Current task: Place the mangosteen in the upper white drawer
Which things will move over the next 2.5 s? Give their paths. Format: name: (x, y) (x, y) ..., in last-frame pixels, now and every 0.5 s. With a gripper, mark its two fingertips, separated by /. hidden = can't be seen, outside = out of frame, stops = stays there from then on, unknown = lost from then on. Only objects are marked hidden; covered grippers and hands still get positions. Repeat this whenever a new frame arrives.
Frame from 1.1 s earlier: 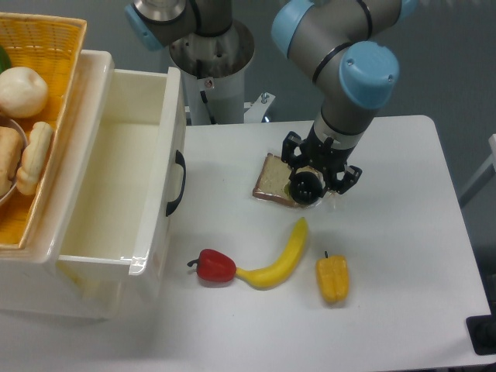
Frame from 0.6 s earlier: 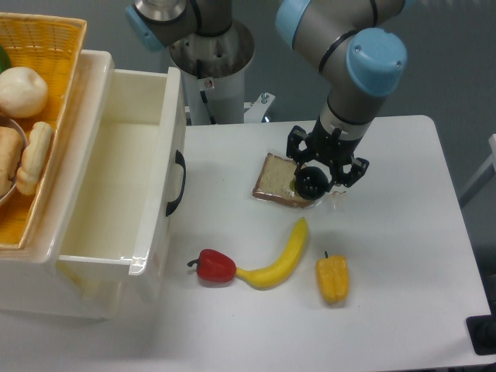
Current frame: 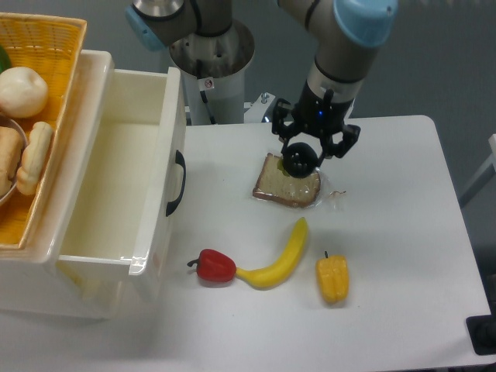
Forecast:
dark purple mangosteen: (298, 160) (263, 143) (205, 124) (159, 122) (137, 123) (92, 170)
gripper: (307, 160)/(298, 157) (274, 144)/(264, 141) (211, 120)/(200, 117) (165, 122)/(151, 118) (153, 126)/(125, 116) (165, 128)/(113, 107)

